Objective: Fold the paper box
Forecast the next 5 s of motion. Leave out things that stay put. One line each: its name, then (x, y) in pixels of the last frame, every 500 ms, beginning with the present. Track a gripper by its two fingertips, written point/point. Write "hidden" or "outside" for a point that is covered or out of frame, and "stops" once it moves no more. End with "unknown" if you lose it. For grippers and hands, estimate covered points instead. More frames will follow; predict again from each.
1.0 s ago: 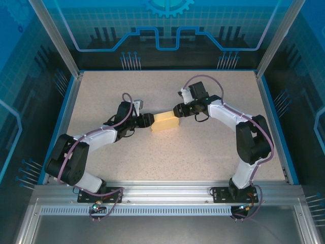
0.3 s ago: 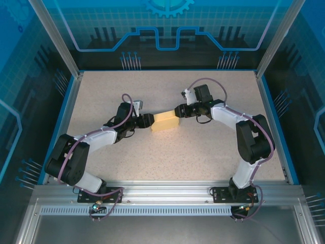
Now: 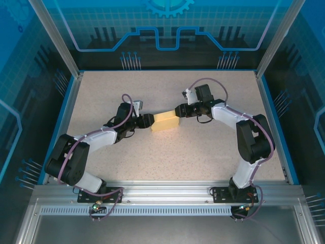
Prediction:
yellow paper box: (165, 121) (165, 121) (166, 121) (166, 120) (166, 120) (167, 121) (162, 116) (161, 114) (163, 117) (164, 119) (163, 120)
robot's left gripper: (145, 119)/(153, 118) (145, 119)/(153, 118) (144, 118)/(153, 117) (147, 109)/(158, 113) (161, 109)/(169, 121) (165, 113)/(170, 122) (162, 112)/(166, 119) (159, 105)/(164, 112) (163, 109)/(169, 119) (164, 112)/(173, 125) (128, 105)/(145, 112)
robot's right gripper: (175, 113)/(180, 112) (176, 113)/(178, 113) (176, 113)/(181, 113) (177, 111)/(183, 109) (183, 111)/(189, 110) (188, 113)/(194, 112) (190, 113)/(196, 112) (190, 114)/(196, 113) (190, 114)/(196, 114) (192, 115)/(198, 114) (205, 109)/(217, 107)

